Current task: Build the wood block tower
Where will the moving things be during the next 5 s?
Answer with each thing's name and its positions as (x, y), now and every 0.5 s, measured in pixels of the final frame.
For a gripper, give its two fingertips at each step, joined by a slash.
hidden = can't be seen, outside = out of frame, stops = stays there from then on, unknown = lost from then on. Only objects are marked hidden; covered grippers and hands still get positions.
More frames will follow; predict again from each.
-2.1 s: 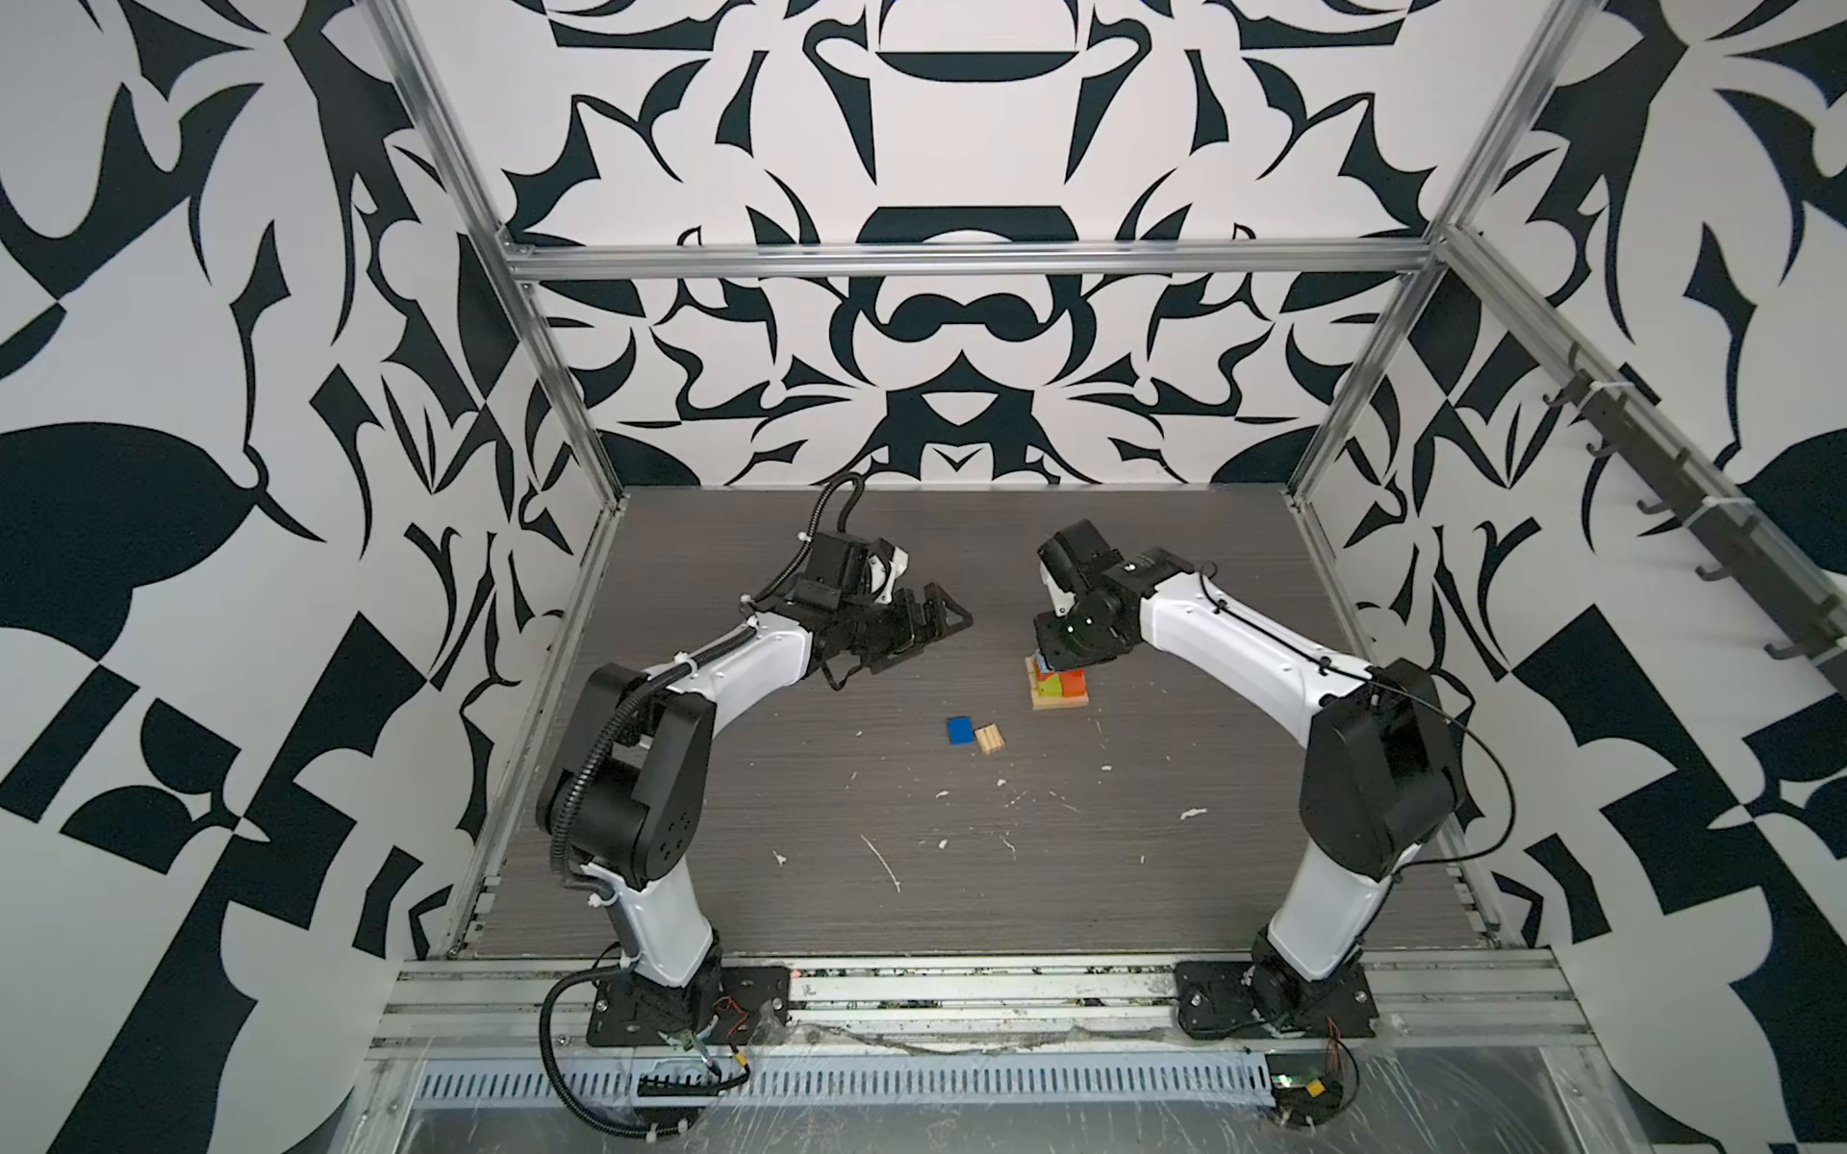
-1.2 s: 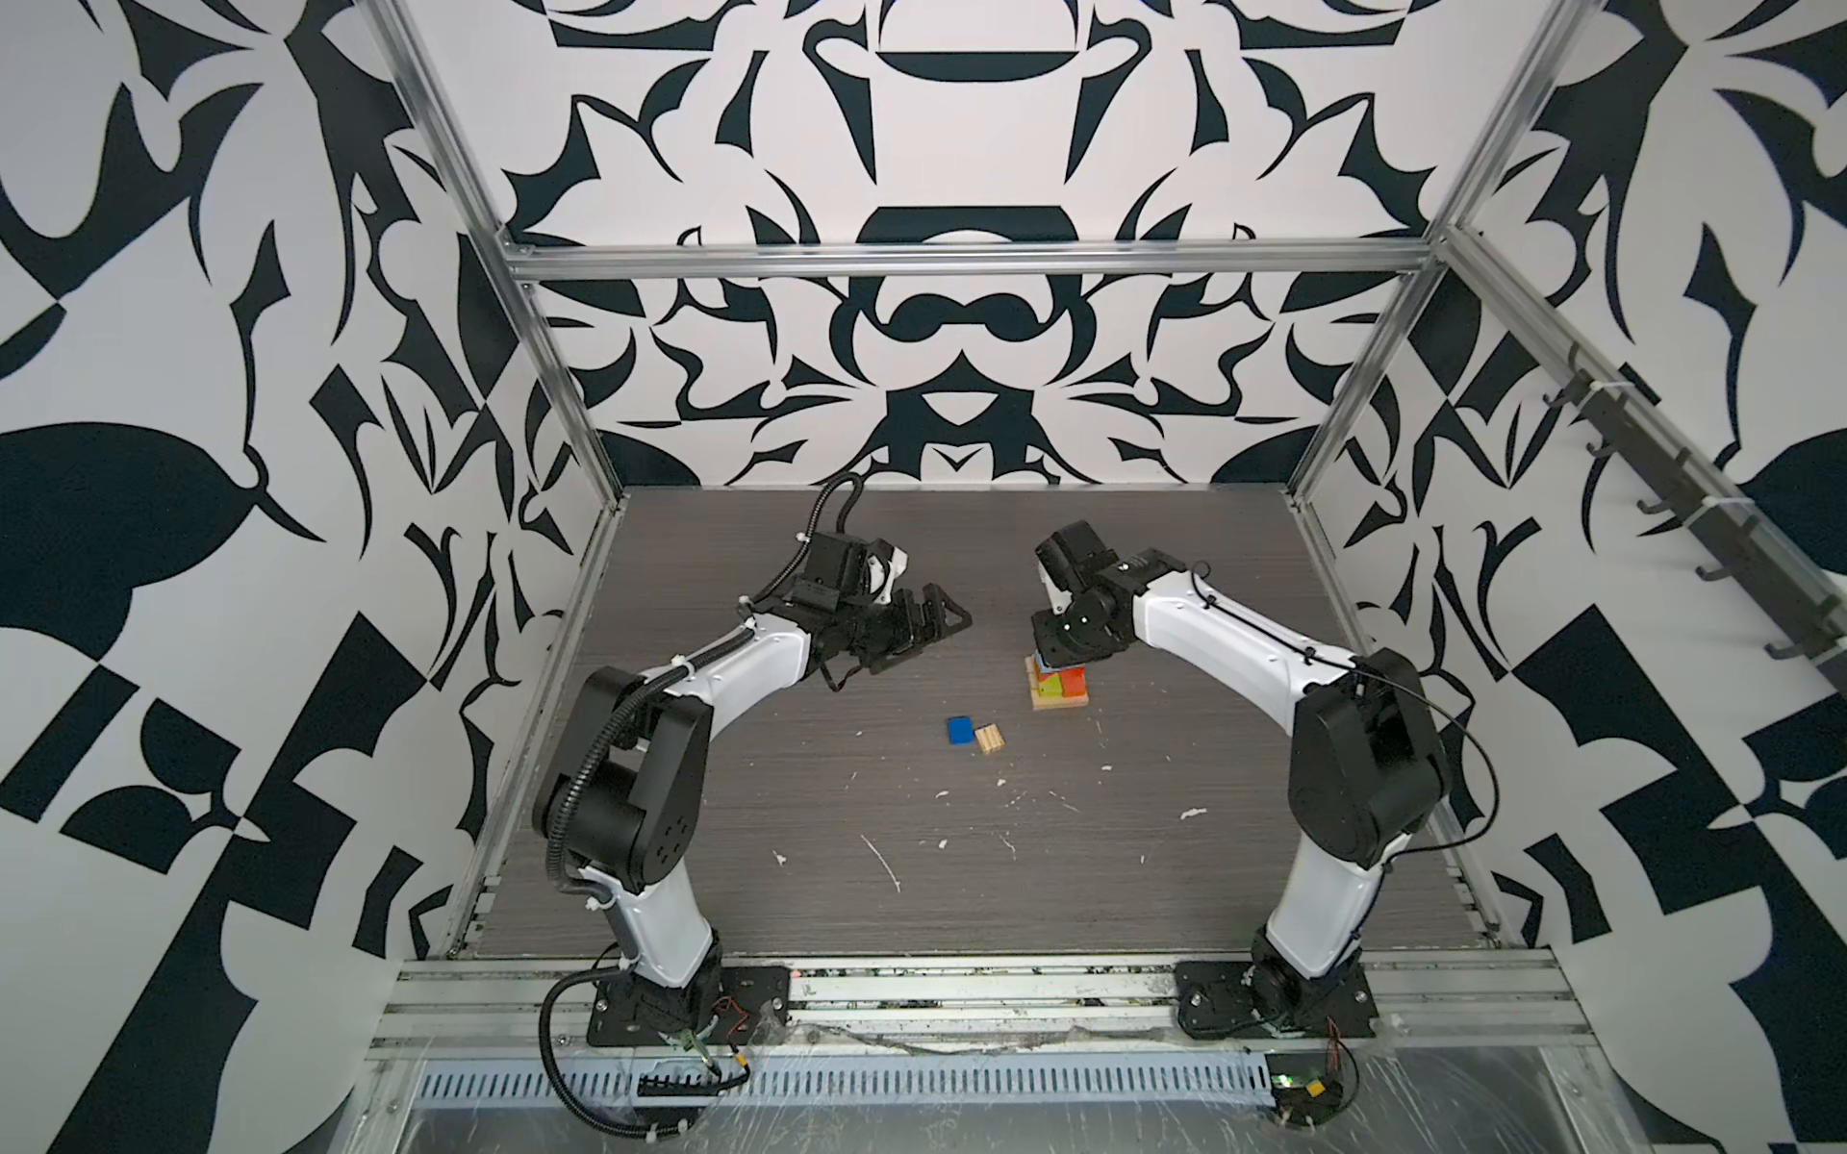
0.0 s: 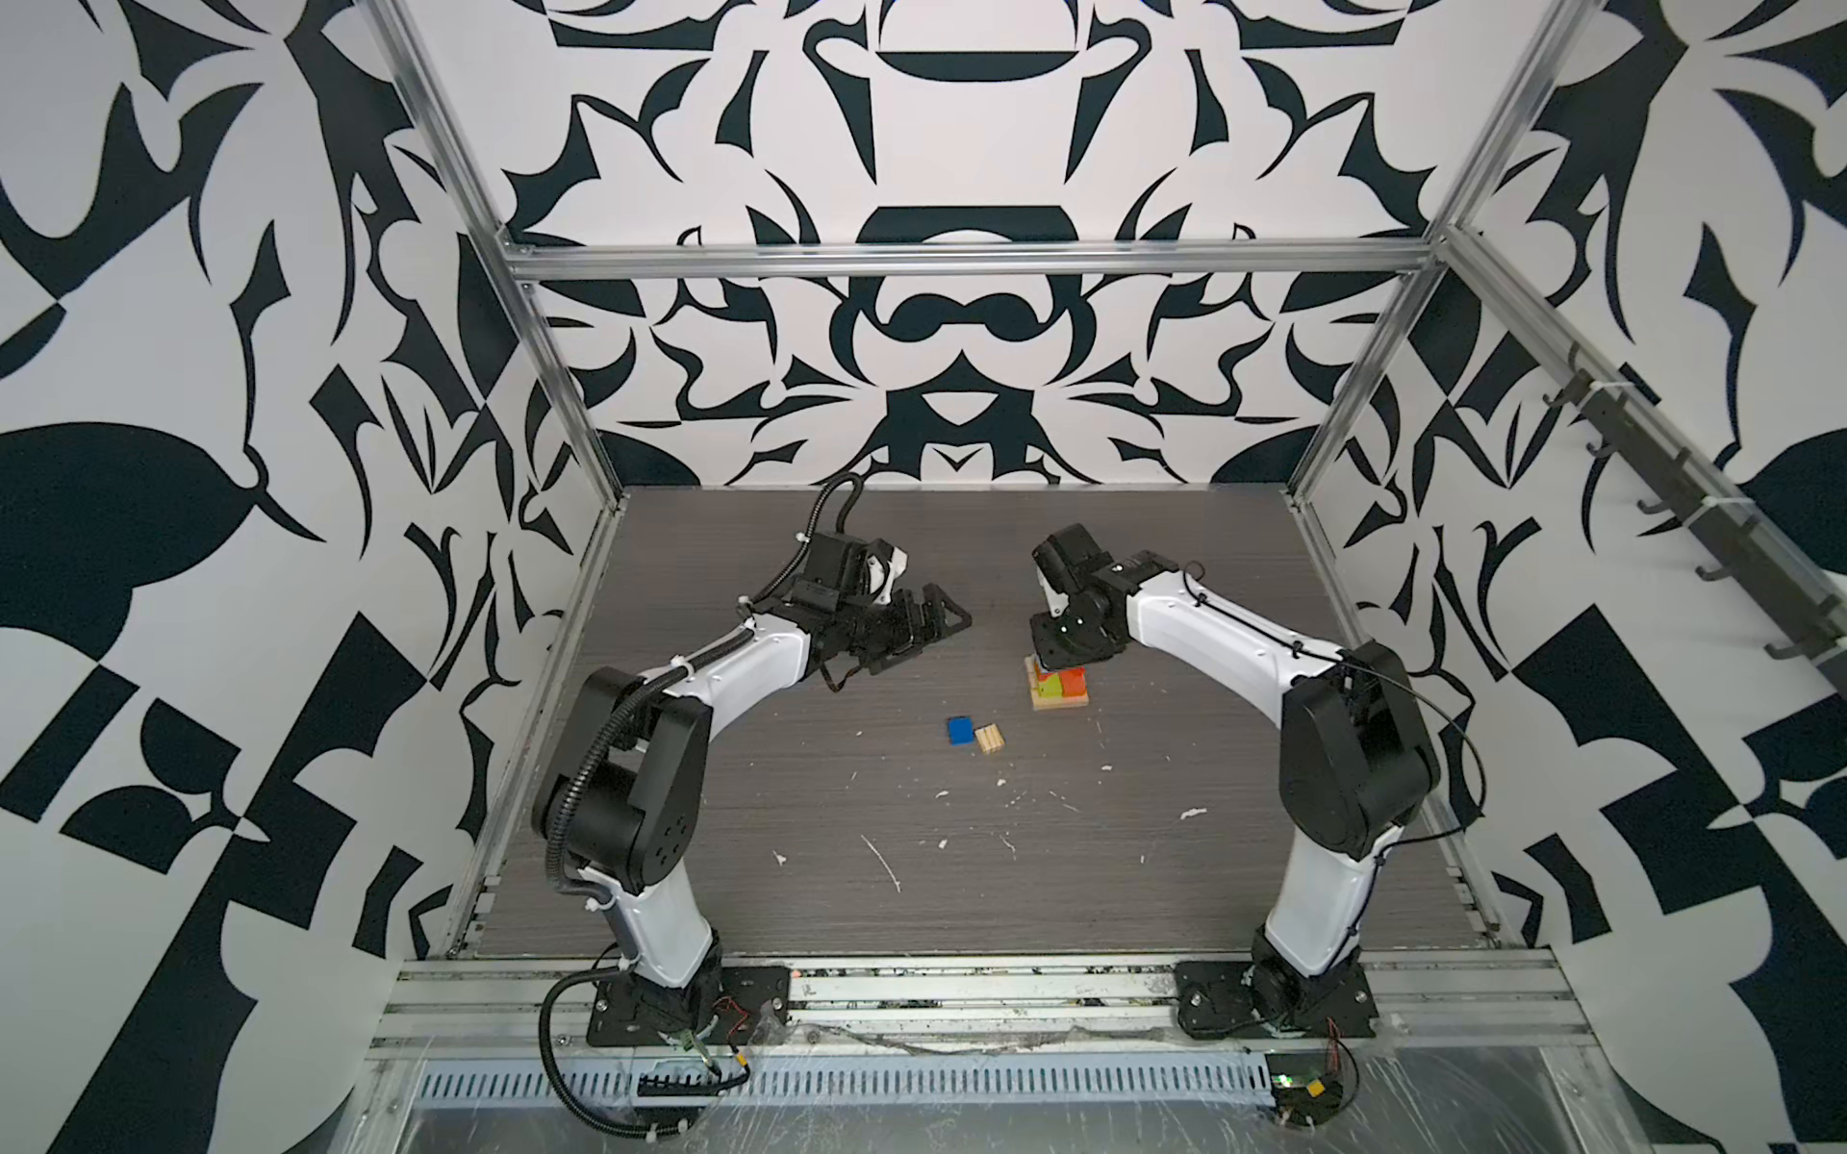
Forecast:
robot's right gripper: (1046, 655)/(1072, 650) (1043, 654)/(1074, 648) (1044, 636)/(1078, 630) (1013, 687)/(1046, 673) (987, 743)/(1018, 729) (980, 754)/(1008, 743) (974, 752)/(1001, 741) (978, 745)/(998, 737) (984, 721)/(1004, 714) (1004, 675)/(1025, 668) (1038, 648)/(1059, 643)

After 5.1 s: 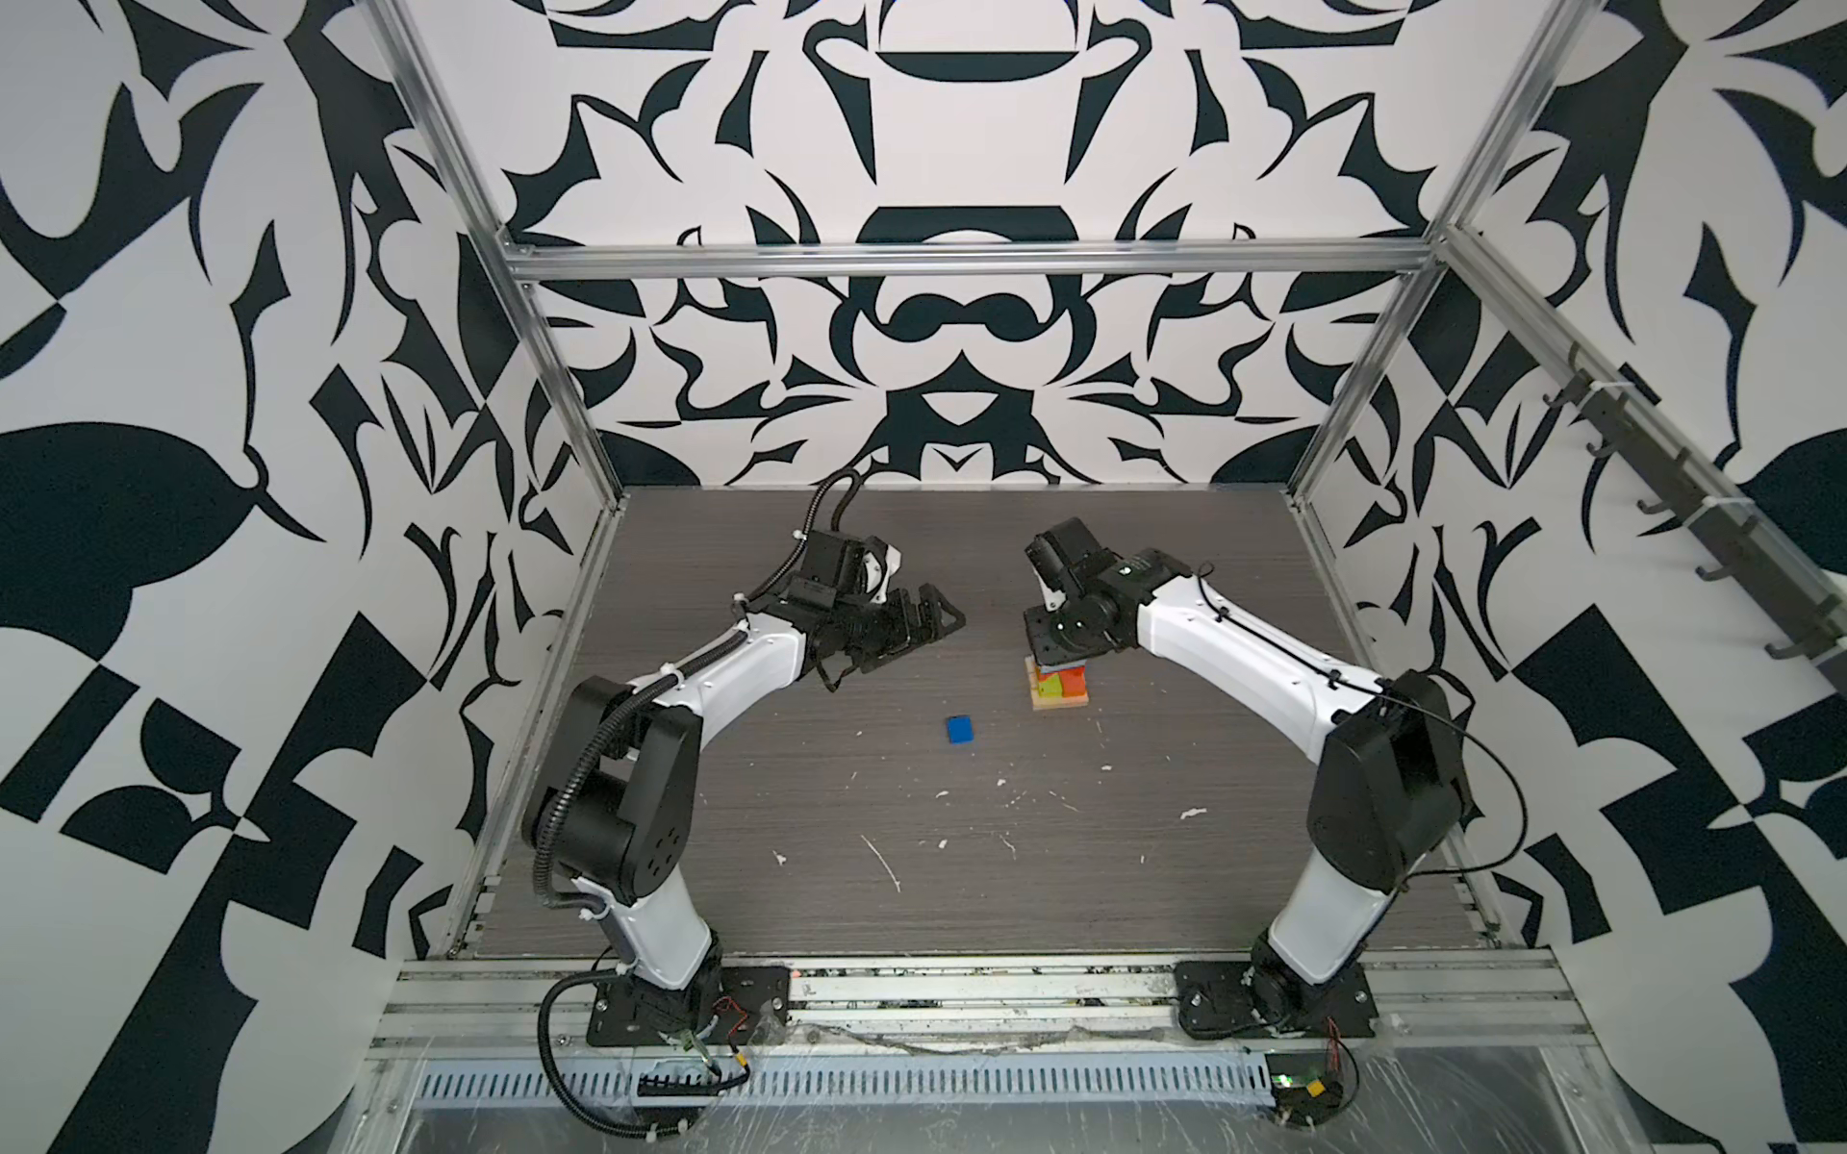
robot's left gripper: (913, 646)/(964, 622) (913, 646)/(964, 622) (912, 646)/(964, 622) (912, 646)/(964, 622) (913, 646)/(964, 622) (913, 646)/(964, 622) (913, 646)/(964, 622) (910, 646)/(961, 621) (887, 636)/(937, 608) (858, 639)/(908, 607) (857, 638)/(906, 607)
robot's right gripper: (1042, 646)/(1062, 641) (1050, 645)/(1069, 640) (1049, 650)/(1068, 645) (1049, 649)/(1069, 644) (1049, 650)/(1070, 644) (1048, 653)/(1071, 646) (1043, 649)/(1073, 641) (1044, 639)/(1081, 629) (993, 661)/(1032, 647) (950, 707)/(985, 695) (942, 729)/(976, 719)

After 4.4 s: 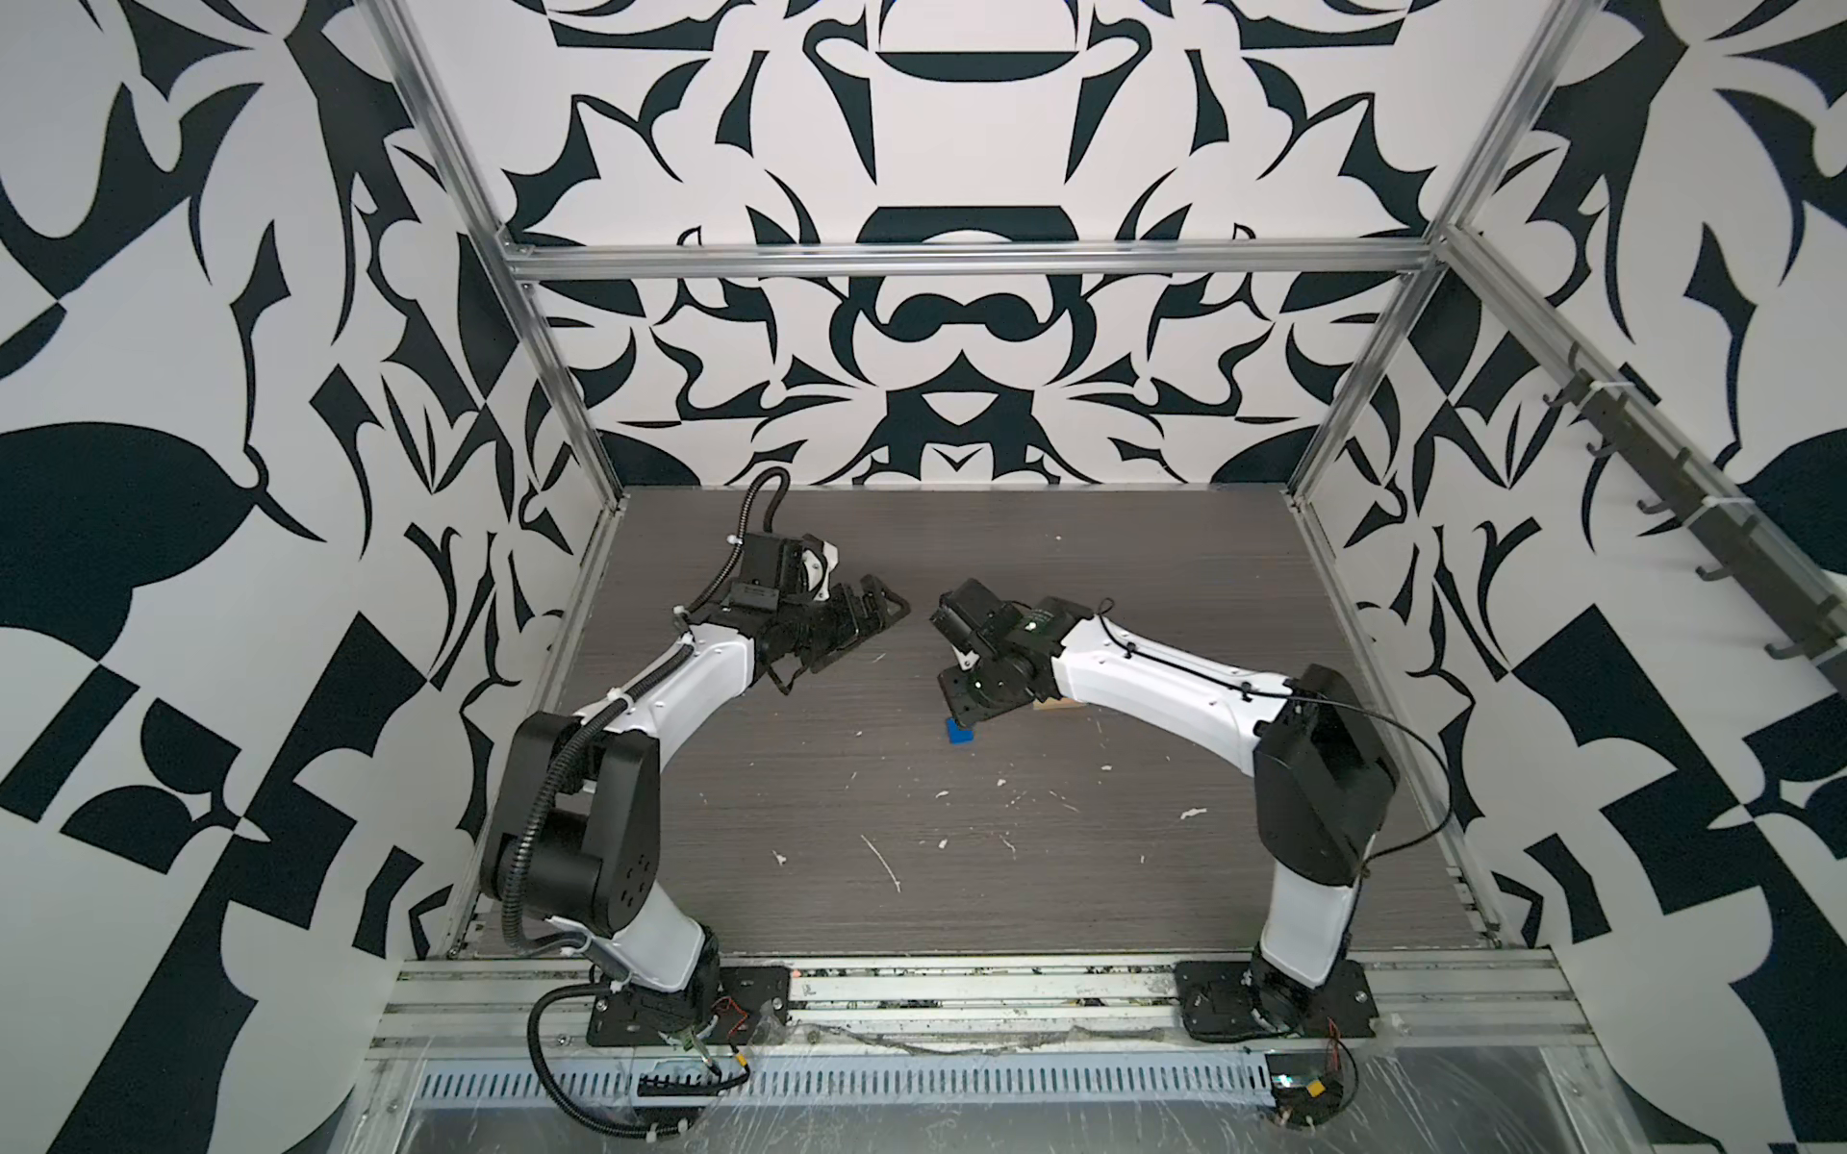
robot's right gripper: (954, 705)/(990, 692) (943, 725)/(978, 714) (942, 736)/(974, 727) (948, 736)/(971, 730) (953, 724)/(974, 717) (959, 689)/(981, 681) (1008, 637)/(1030, 631) (1058, 622)/(1081, 618) (1054, 634)/(1075, 630) stops

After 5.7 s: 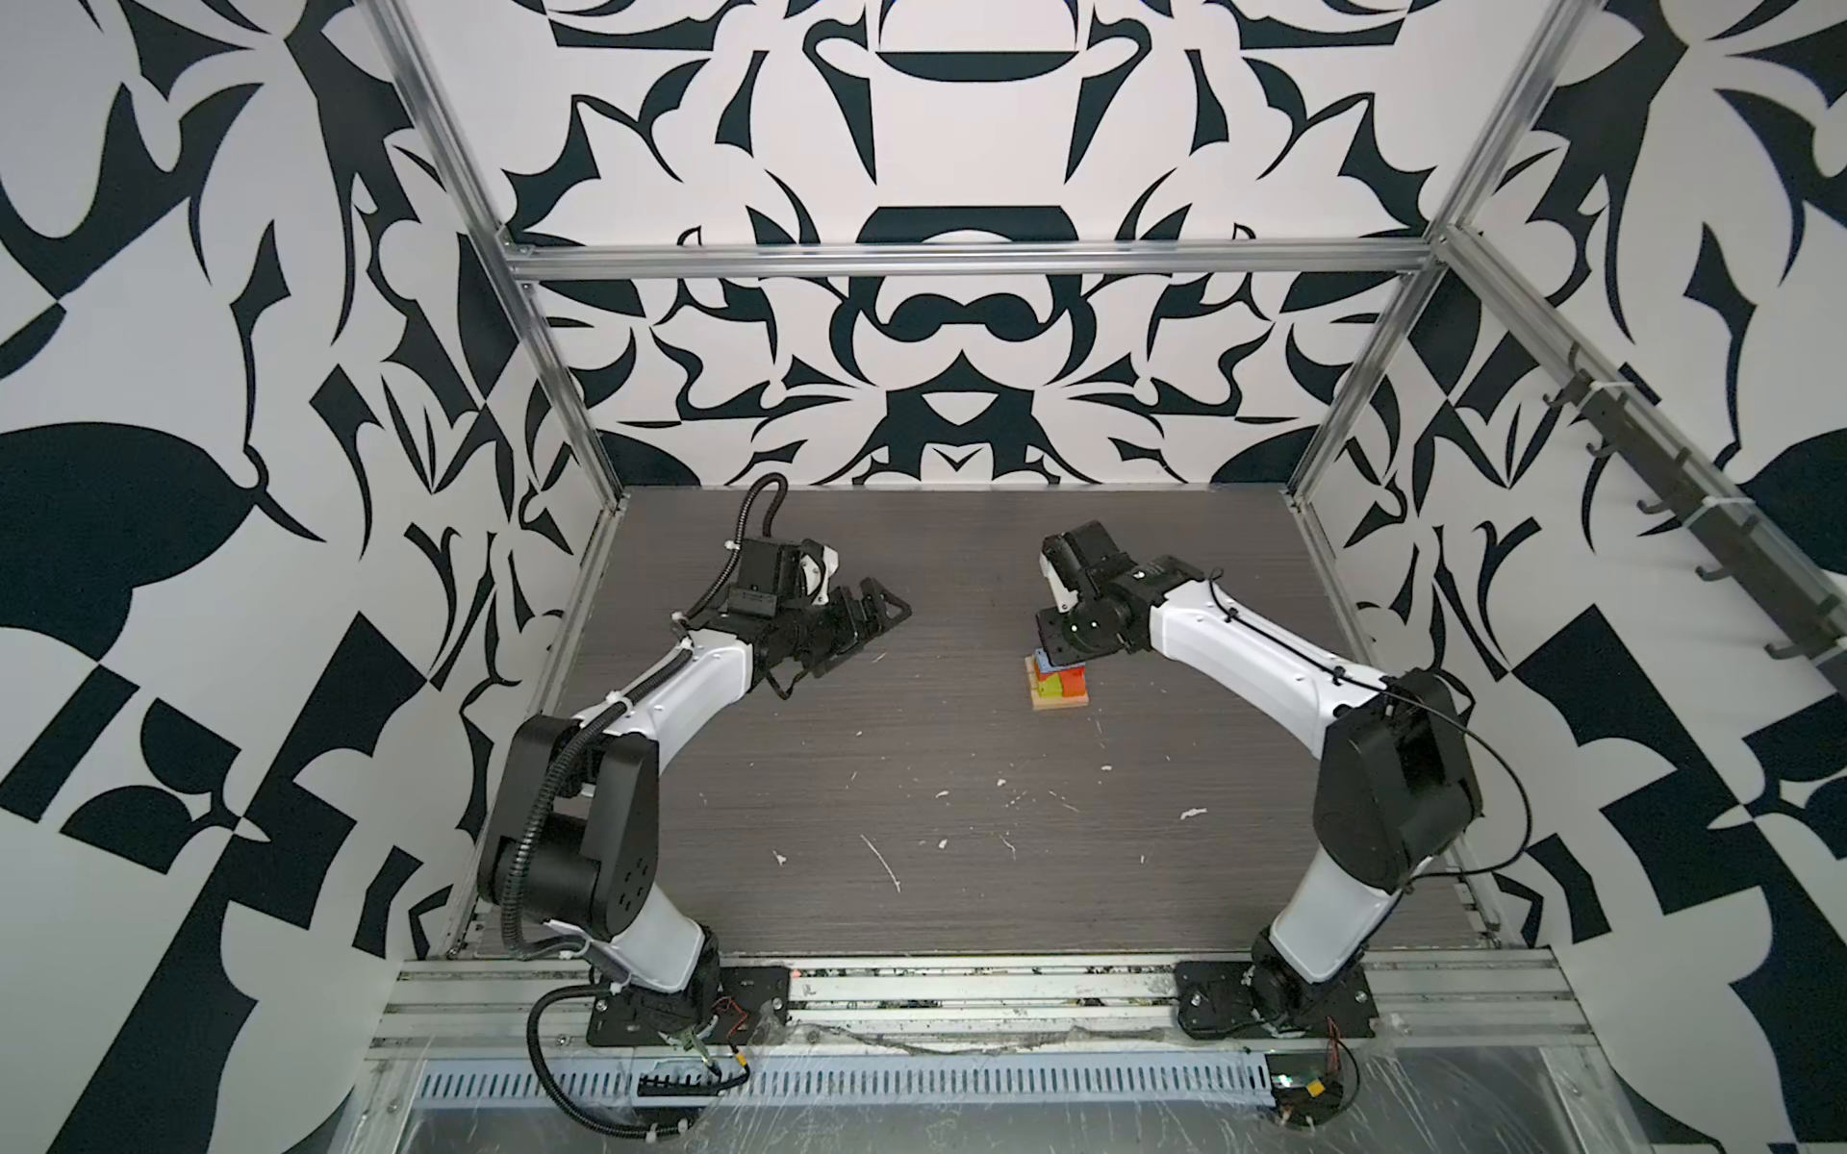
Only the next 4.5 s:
robot's left gripper: (862, 644)/(909, 611) (862, 644)/(909, 611) (862, 644)/(909, 611) (862, 644)/(909, 611) (832, 631)/(890, 610) (724, 640)/(792, 625) (668, 652)/(740, 638) stops
robot's right gripper: (1052, 645)/(1073, 640) (1050, 645)/(1074, 639) (1045, 646)/(1079, 638) (1040, 627)/(1110, 611) (1139, 602)/(1220, 600) (1222, 611)/(1300, 630) (1222, 629)/(1299, 646) (1191, 638)/(1263, 646) (1178, 671)/(1251, 680) (1161, 668)/(1231, 668)

